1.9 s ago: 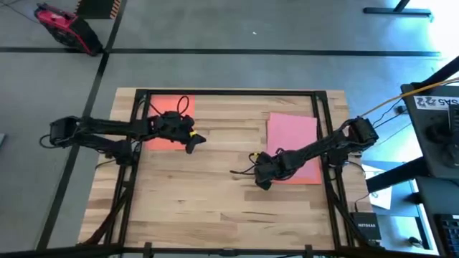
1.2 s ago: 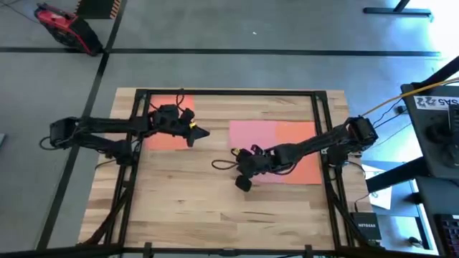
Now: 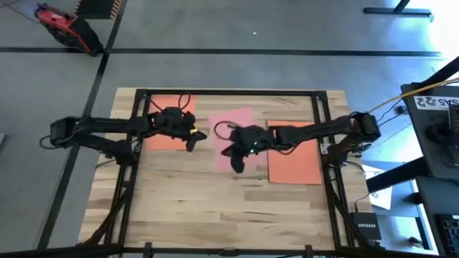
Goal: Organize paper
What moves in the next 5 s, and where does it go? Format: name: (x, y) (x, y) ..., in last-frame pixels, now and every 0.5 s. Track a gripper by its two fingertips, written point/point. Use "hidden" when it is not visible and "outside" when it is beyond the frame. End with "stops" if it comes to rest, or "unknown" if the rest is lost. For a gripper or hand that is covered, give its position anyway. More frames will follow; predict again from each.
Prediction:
pink paper sheet: (233, 140) (236, 140) (240, 139) (231, 156) (223, 173) (209, 185) (186, 188) (177, 189) (177, 190) (175, 191) (174, 192)
left gripper: (207, 138)/(207, 136) (212, 146)/(214, 144) (217, 155)/(220, 151) (209, 172)/(211, 169) (200, 190)/(203, 187) (186, 202)/(188, 200) (163, 207)/(166, 204) (167, 202)/(170, 199) (179, 198)/(182, 196) (178, 207)/(181, 204) (177, 215)/(180, 213)
right gripper: (221, 154)/(222, 152) (236, 140)/(237, 138) (252, 125)/(252, 124) (253, 127)/(254, 126) (255, 129)/(255, 127) (255, 130)/(256, 128) (255, 130)/(255, 128) (254, 129)/(255, 127) (254, 127)/(255, 126) (256, 125)/(256, 124) (257, 124)/(258, 122)

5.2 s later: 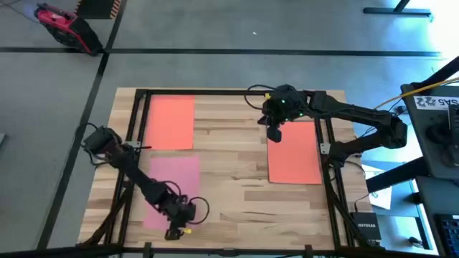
pink paper sheet: (173, 192) (169, 192) (165, 193) (162, 193) stops
left gripper: (177, 219)/(180, 216) (173, 219)/(176, 216) (169, 219)/(172, 216) (168, 218)/(170, 216) (168, 218)/(171, 216) (169, 218)/(172, 216) (169, 219)/(172, 217) (169, 219)/(171, 217) (186, 201)/(188, 199) (204, 182)/(205, 181) (213, 156)/(213, 154)
right gripper: (257, 123)/(258, 122) (257, 123)/(258, 122) (257, 123)/(258, 122) (257, 123)/(258, 122) (257, 123)/(258, 122) (257, 123)/(258, 122) (257, 123)/(258, 122) (257, 123)/(258, 122) (259, 127)/(260, 125) (261, 130)/(262, 128) (270, 140)/(270, 138)

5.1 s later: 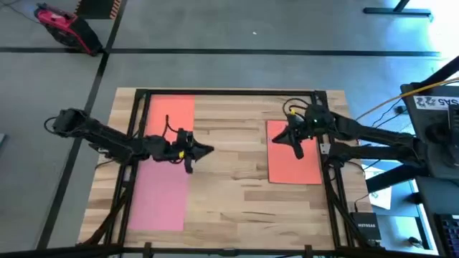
orange paper sheet: (294, 152) (294, 152) (294, 152) (294, 152) (294, 152) (294, 152) (294, 152) (287, 149) (276, 146) (263, 142) (238, 137)
left gripper: (214, 150)/(214, 148) (204, 141)/(204, 140) (202, 135)/(202, 133) (201, 136)/(201, 134) (201, 137)/(201, 136) (201, 138)/(201, 136) (201, 138)/(201, 137) (201, 139)/(201, 137) (201, 139)/(201, 138) (200, 137)/(199, 136) (190, 125)/(189, 123)
right gripper: (272, 142)/(272, 140) (275, 162)/(275, 160) (279, 179)/(273, 158) (276, 174)/(276, 155) (277, 172)/(279, 157) (278, 170)/(281, 160) (279, 166)/(280, 163) (273, 156)/(274, 154) (262, 142)/(264, 140) (249, 130)/(251, 128) (227, 131)/(228, 129)

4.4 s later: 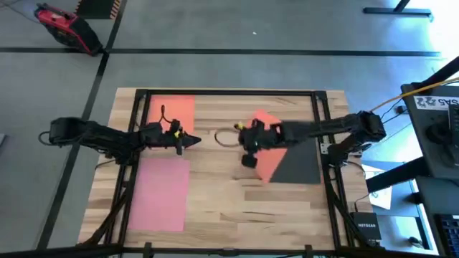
orange paper sheet: (268, 143) (243, 138) (219, 132) (198, 127) (189, 126) (185, 125) (196, 125) (201, 125) (201, 125) (194, 123) (193, 122)
left gripper: (202, 140)/(202, 138) (192, 127)/(191, 126) (182, 115)/(181, 113) (174, 104)/(172, 103) (172, 103)/(170, 102) (170, 102)/(169, 101) (172, 104)/(171, 103) (180, 114)/(179, 113) (182, 121)/(182, 119) stops
right gripper: (254, 130)/(255, 128) (231, 131)/(232, 129) (208, 131)/(209, 129) (188, 131)/(189, 129) (177, 131)/(177, 129) (175, 129)/(175, 125) (195, 124)/(191, 111) (219, 125)/(214, 108) (225, 134)/(219, 116) (214, 133)/(210, 117) (215, 122)/(214, 108)

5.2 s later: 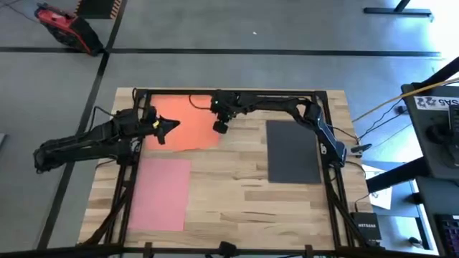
orange paper sheet: (192, 122) (192, 122) (190, 122) (188, 122) (187, 122) (185, 122) (185, 122) (180, 122) (175, 123) stops
right gripper: (216, 117)/(215, 104) (216, 119)/(216, 106) (212, 128)/(212, 113) (209, 128)/(210, 114) (207, 128)/(209, 115) (206, 127)/(208, 115) (205, 124)/(209, 114) (202, 124)/(207, 114) (201, 122)/(205, 113) (206, 118)/(209, 107) (214, 113)/(214, 101)

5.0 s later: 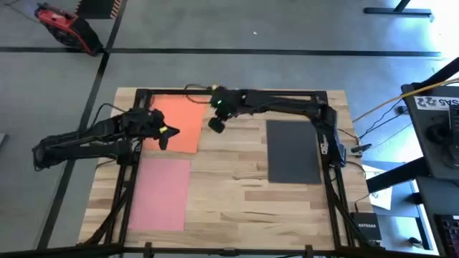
left gripper: (180, 132)/(179, 130) (188, 122)/(189, 119) (197, 112)/(199, 109) (199, 108)/(202, 106) (201, 106)/(203, 104) (202, 105)/(204, 102) (202, 106)/(204, 104) (200, 105)/(202, 102) (191, 102)/(194, 100) (196, 110)/(199, 108) (192, 110)/(194, 108)
right gripper: (214, 113)/(214, 101) (232, 108)/(232, 97) (249, 102)/(250, 93) (253, 101)/(254, 92) stops

